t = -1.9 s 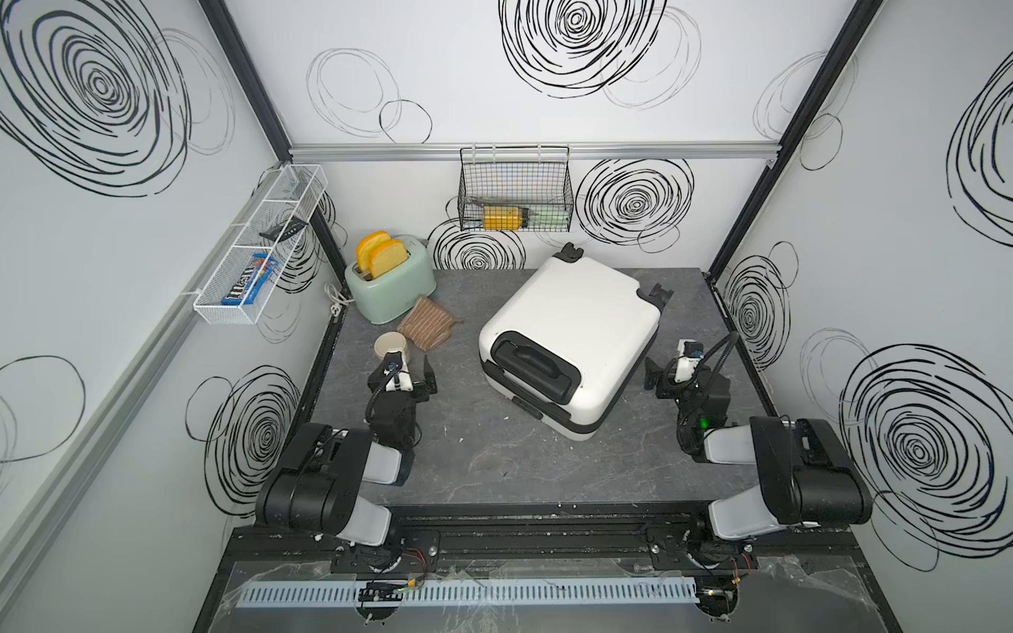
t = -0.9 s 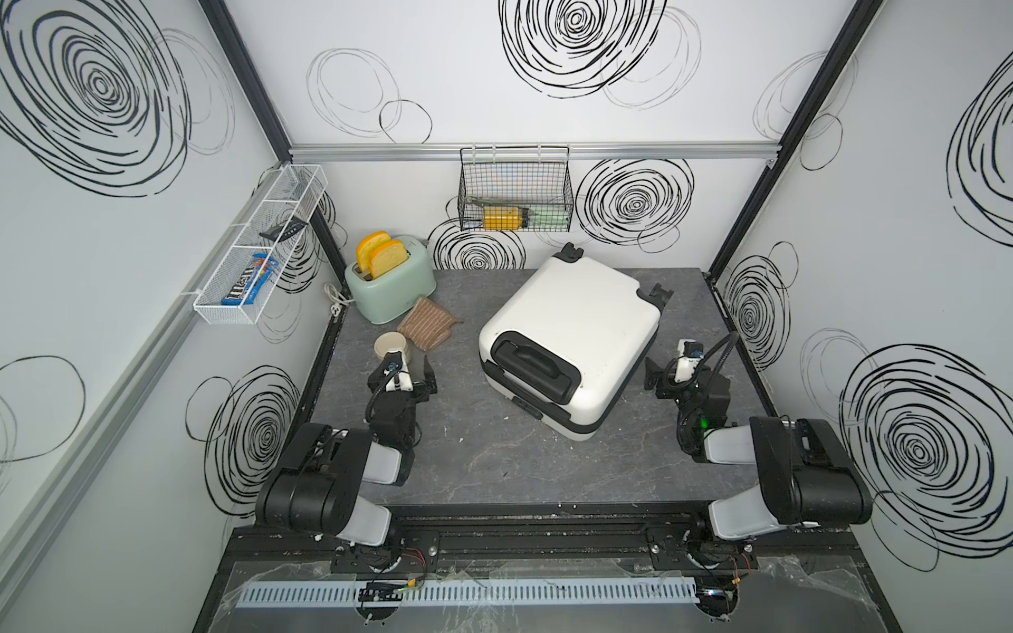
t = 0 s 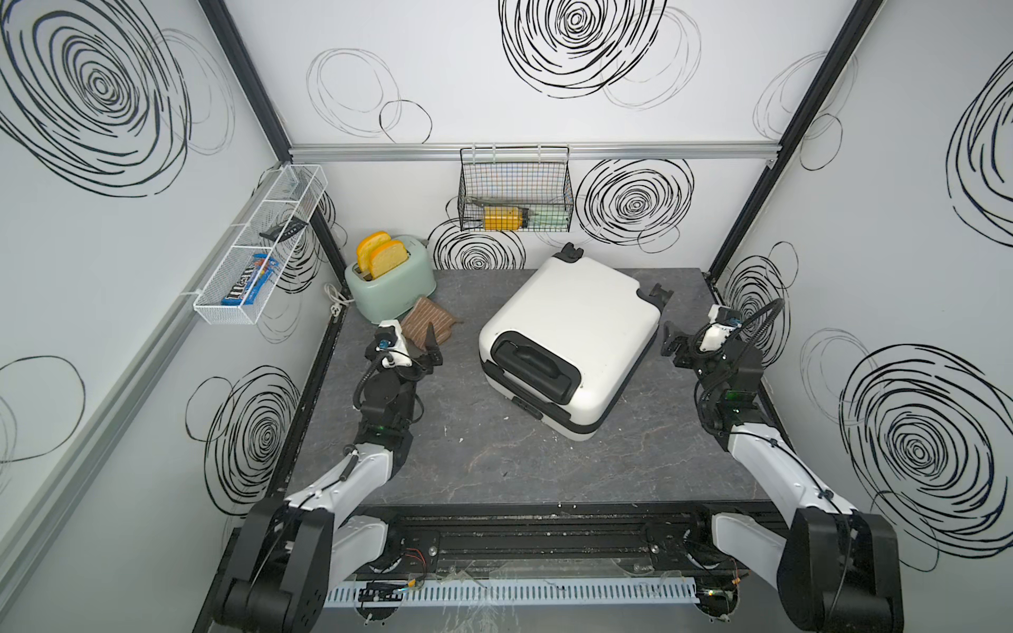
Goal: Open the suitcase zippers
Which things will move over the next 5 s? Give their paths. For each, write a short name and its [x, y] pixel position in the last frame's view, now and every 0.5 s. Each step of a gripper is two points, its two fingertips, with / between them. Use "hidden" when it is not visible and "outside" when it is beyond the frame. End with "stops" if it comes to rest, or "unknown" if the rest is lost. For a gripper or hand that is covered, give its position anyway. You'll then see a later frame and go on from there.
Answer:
robot's left gripper: [388, 328]/[430, 324] [460, 304]/[486, 304] [491, 320]/[506, 316] [521, 325]/[540, 333] [509, 344]/[534, 352] [477, 323]/[504, 321] [492, 335]/[517, 337] [497, 363]/[524, 371] [459, 372]/[490, 379] [455, 378]/[485, 389] [457, 377]/[487, 389]
robot's right gripper: [666, 324]/[703, 329] [650, 346]/[670, 359] [623, 346]/[640, 359] [619, 333]/[638, 346] [618, 327]/[642, 338] [620, 331]/[645, 341] [611, 326]/[633, 335] [612, 320]/[639, 325] [557, 368]/[577, 332] [557, 389]/[560, 360] [566, 390]/[567, 363]

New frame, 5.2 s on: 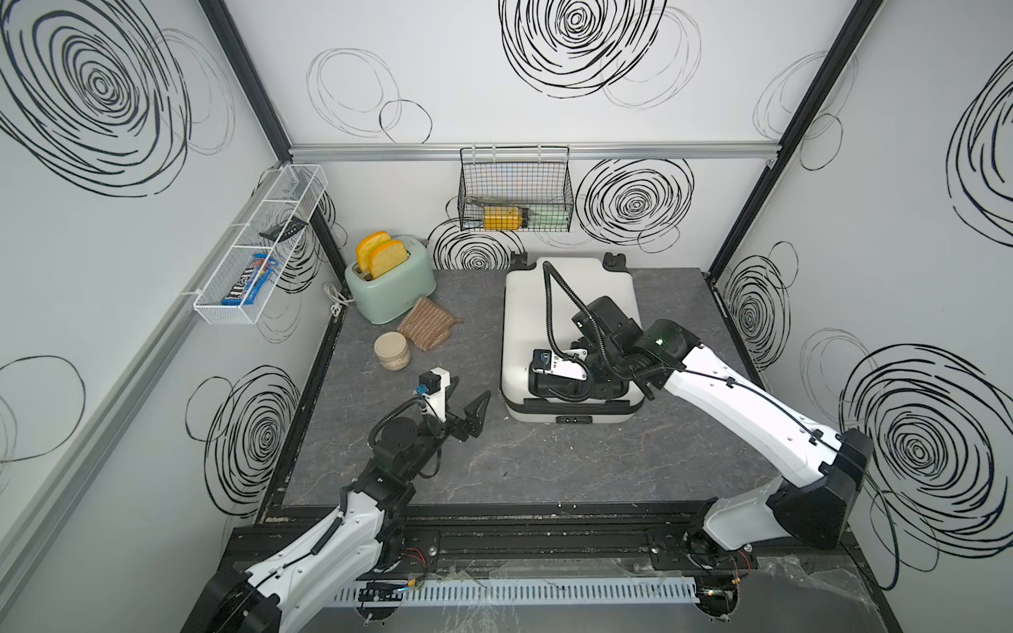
white hard-shell suitcase: [571, 339] [571, 339] [573, 339] [579, 345] [589, 356] [597, 362] stops
robot's left gripper: [458, 378]/[488, 391] [462, 380]/[492, 394] [463, 382]/[493, 396] [484, 391]/[507, 413] [513, 420]/[525, 440] [521, 415]/[530, 430] [528, 437]/[534, 451] [528, 435]/[534, 445] [530, 428]/[535, 438] [531, 433]/[534, 438] [534, 439]/[535, 440]
robot's right gripper: [569, 389]/[570, 363] [564, 394]/[563, 373] [559, 397]/[559, 384] [576, 404]/[574, 390] [588, 410]/[586, 395] [601, 420]/[598, 405] stops

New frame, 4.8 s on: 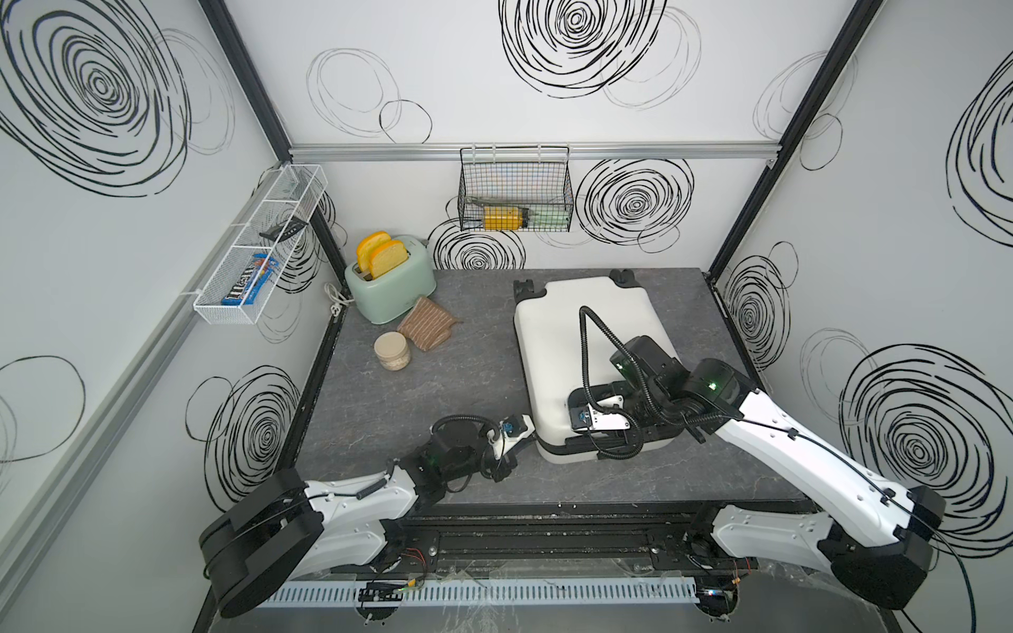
white hard-shell suitcase: [600, 367] [592, 361] [583, 366] [580, 370] [577, 365] stops
robot's left gripper: [535, 438]/[535, 440] [533, 443]/[533, 443] [530, 433]/[530, 434] [534, 433]/[534, 434] [558, 454]/[558, 455] [582, 459]/[584, 463] [558, 439]/[571, 465] [543, 426]/[558, 462] [559, 380]/[560, 417] [576, 388]/[570, 413] [573, 390]/[566, 415]
robot's right gripper: [603, 428]/[599, 413] [593, 421]/[592, 405] [549, 401]/[554, 389] [529, 392]/[537, 383] [514, 378]/[522, 372] [518, 379]/[526, 373] [526, 388]/[531, 380] [528, 397]/[533, 375] [584, 399]/[603, 372] [611, 407]/[632, 383] [620, 407]/[642, 385]

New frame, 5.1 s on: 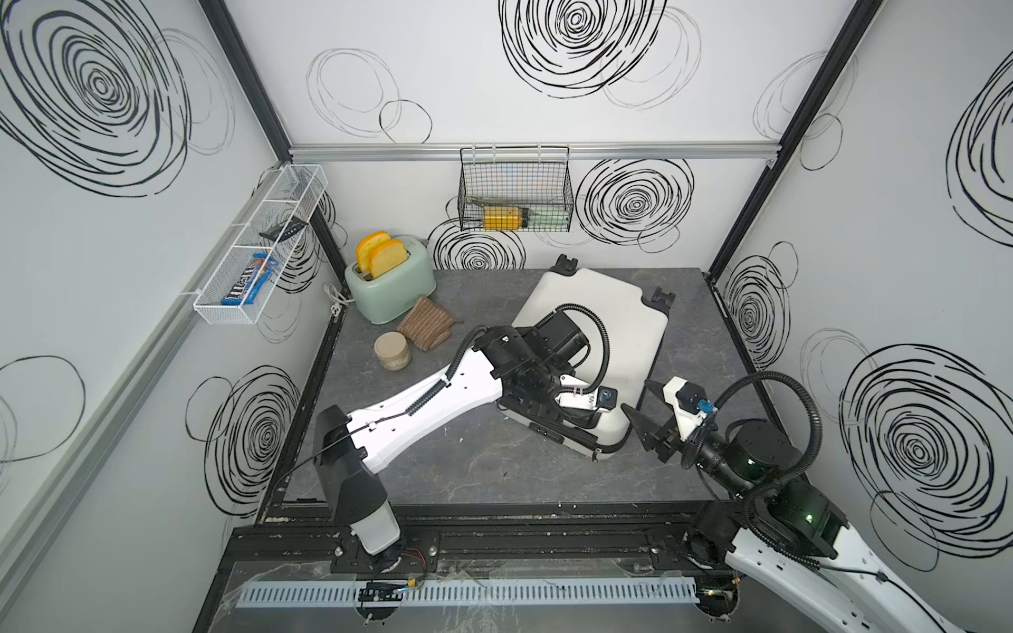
white hard-shell suitcase: [581, 361] [581, 361] [574, 358] [553, 353] [522, 345] stops
robot's left gripper: [566, 390]/[559, 416] [562, 393]/[556, 416] [562, 400]/[559, 414] [545, 398]/[544, 412] [533, 390]/[534, 404] [540, 388]/[542, 402] [545, 384]/[548, 397] [548, 380]/[551, 392] stops
robot's right gripper: [620, 405]/[643, 382] [621, 403]/[644, 381] [623, 406]/[646, 386] [625, 408]/[646, 389] [606, 423]/[622, 406] [599, 426]/[613, 413] [595, 421]/[611, 409] [583, 426]/[600, 414] [585, 413]/[597, 406] [592, 403]/[598, 400] [597, 400]/[598, 400]

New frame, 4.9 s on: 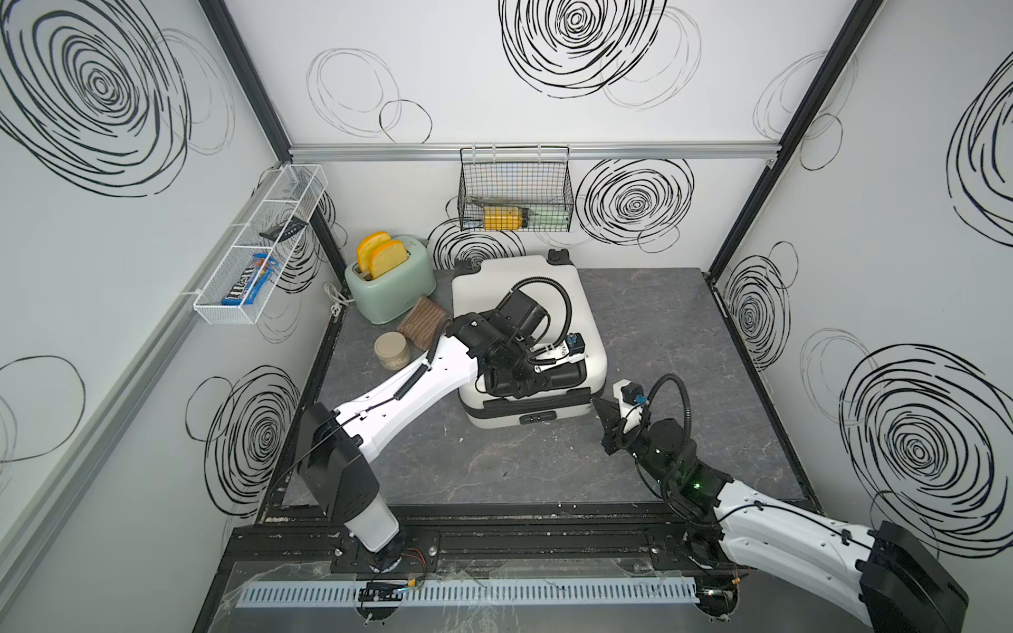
white hard-shell suitcase: [527, 340] [527, 340] [527, 341] [529, 342] [528, 340] [527, 339] [528, 344] [538, 363] [543, 378] stops
robot's left gripper: [546, 374]/[550, 386] [547, 375]/[550, 387] [547, 375]/[551, 387] [549, 376]/[552, 388] [550, 374]/[554, 386] [551, 372]/[554, 384] [552, 377]/[555, 389] [557, 404]/[558, 417] [561, 424]/[559, 455] [493, 324]/[522, 346] [469, 328]/[501, 334]
robot's right gripper: [595, 401]/[597, 400] [602, 396]/[603, 396] [589, 420]/[601, 411] [591, 407]/[599, 403] [596, 402]/[598, 401] [602, 396]/[604, 396] [611, 388]/[611, 388] [609, 376]/[609, 376] [612, 353]/[619, 352] [618, 352]/[632, 345] [597, 391]/[613, 386]

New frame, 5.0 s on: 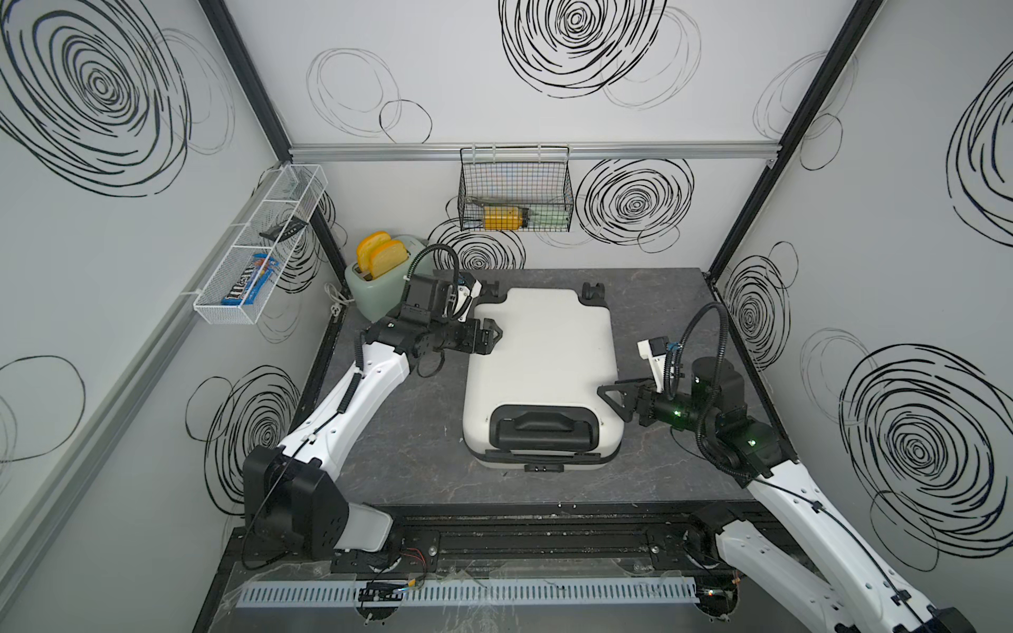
robot's left gripper: [469, 328]/[501, 334] [491, 322]/[522, 328] [492, 321]/[524, 329] [495, 321]/[527, 330] [504, 316]/[535, 326] [504, 317]/[536, 328] [511, 300]/[543, 311] [455, 303]/[495, 315] [426, 375]/[465, 378] [430, 386]/[466, 387] [435, 378]/[470, 380]
robot's right gripper: [597, 391]/[613, 386] [556, 433]/[568, 421] [616, 380]/[637, 381] [574, 417]/[590, 411] [582, 395]/[603, 393] [607, 404]/[630, 408] [545, 443]/[567, 433] [610, 394]/[630, 389] [620, 409]/[638, 407] [612, 415]/[627, 408] [600, 413]/[612, 406]

